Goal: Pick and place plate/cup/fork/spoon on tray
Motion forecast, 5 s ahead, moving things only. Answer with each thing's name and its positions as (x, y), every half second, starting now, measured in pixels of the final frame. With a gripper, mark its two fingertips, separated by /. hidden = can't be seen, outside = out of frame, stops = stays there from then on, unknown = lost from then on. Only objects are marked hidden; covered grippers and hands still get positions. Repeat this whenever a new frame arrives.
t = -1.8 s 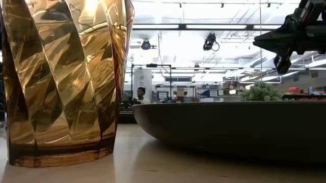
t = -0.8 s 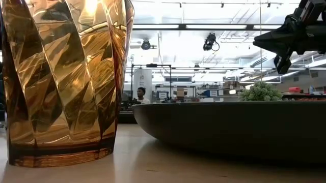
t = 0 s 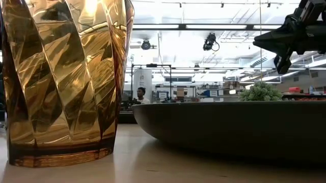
robot's left gripper: (84, 41)/(84, 41) (84, 40)/(84, 39) (86, 40)/(86, 39) (85, 27)/(85, 26) (84, 26)/(84, 25) (84, 25)/(83, 24) (84, 27)/(84, 27) (86, 37)/(85, 36) (78, 33)/(77, 32) stops
robot's right gripper: (254, 41)/(253, 44) (252, 33)/(252, 36) (236, 19)/(236, 22) (206, 18)/(206, 21) (182, 2)/(181, 6) (154, 17)/(154, 22) outside/(130, 15) outside/(91, 1) (85, 20)/(94, 34) (89, 23)/(103, 42) (104, 31)/(115, 48)

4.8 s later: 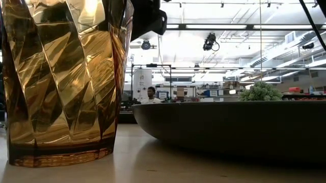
amber faceted cup: (66, 79) (69, 79) (69, 76) (62, 63) (90, 40) (164, 53) (184, 79) (197, 96) (201, 99) (205, 101) (205, 101)
robot's right gripper: (102, 31)/(113, 48) (107, 34)/(118, 49) (110, 39)/(113, 43) (95, 30)/(97, 32) (114, 2)/(114, 3) (163, 42)/(164, 42) (180, 68)/(181, 68) (194, 86)/(195, 86) (202, 91)/(203, 91) (205, 92)/(206, 92) (206, 92)/(208, 93)

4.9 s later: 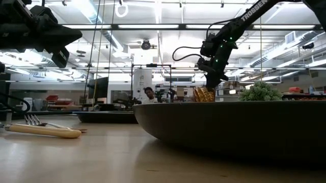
robot's right gripper: (206, 92)/(207, 92) (205, 92)/(208, 93) (201, 82)/(206, 83) (184, 70)/(186, 73) (193, 76)/(195, 82) (256, 95)/(256, 101) (288, 92)/(287, 98) (289, 99)/(294, 104) (287, 111)/(292, 115) (281, 112)/(285, 115) (282, 112)/(284, 114)

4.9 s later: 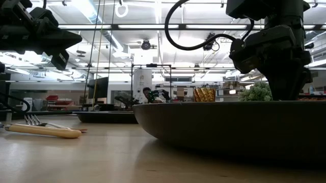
dark round plate: (247, 130) (250, 131) (241, 93) (214, 81) (198, 90) (193, 97) (193, 99) (196, 104) (200, 106) (198, 110) (197, 112)
robot's right gripper: (281, 112)/(284, 114) (281, 113)/(282, 113) (257, 92)/(257, 92) (237, 86)/(237, 86) (227, 92)/(227, 92) (227, 94)/(227, 94) (227, 95)/(227, 95) (228, 96)/(228, 96) (234, 98)/(234, 98) (233, 108)/(233, 108) (235, 105)/(239, 106)

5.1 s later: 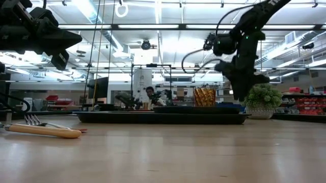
robot's left gripper: (80, 39)/(79, 38) (74, 38)/(74, 38) (47, 21)/(47, 21) (55, 44)/(55, 44) (48, 80)/(48, 79) (57, 84)/(57, 84) (60, 95)/(60, 95) (5, 124)/(20, 123) (28, 122)/(53, 118) (42, 121)/(60, 118) (40, 128)/(58, 126)
robot's right gripper: (235, 100)/(240, 101) (202, 66)/(204, 68) (159, 60)/(161, 63) (138, 62)/(140, 64) (172, 56)/(174, 53) (163, 40)/(165, 38) (160, 46)/(161, 44) (159, 39)/(159, 38) (159, 35)/(158, 34) (159, 31)/(158, 30) (160, 22)/(158, 23)

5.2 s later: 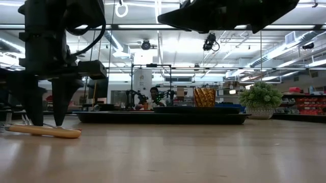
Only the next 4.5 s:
fork with red handle: (51, 126) (42, 128) (29, 130) (27, 130) (29, 129) (32, 129) (31, 129) (31, 130) (37, 117) (81, 91)
spoon with wooden handle: (36, 130) (23, 133) (3, 132) (2, 124) (2, 124) (2, 124) (2, 123) (2, 122) (3, 121) (5, 121)
robot's left gripper: (41, 128)/(58, 126) (30, 129)/(43, 128) (29, 129)/(36, 128) (27, 129)/(45, 128) (43, 128)/(59, 125) (40, 107)/(55, 106) (36, 130)/(52, 130) (41, 132)/(44, 132) (50, 119)/(51, 119) (95, 94)/(95, 94)

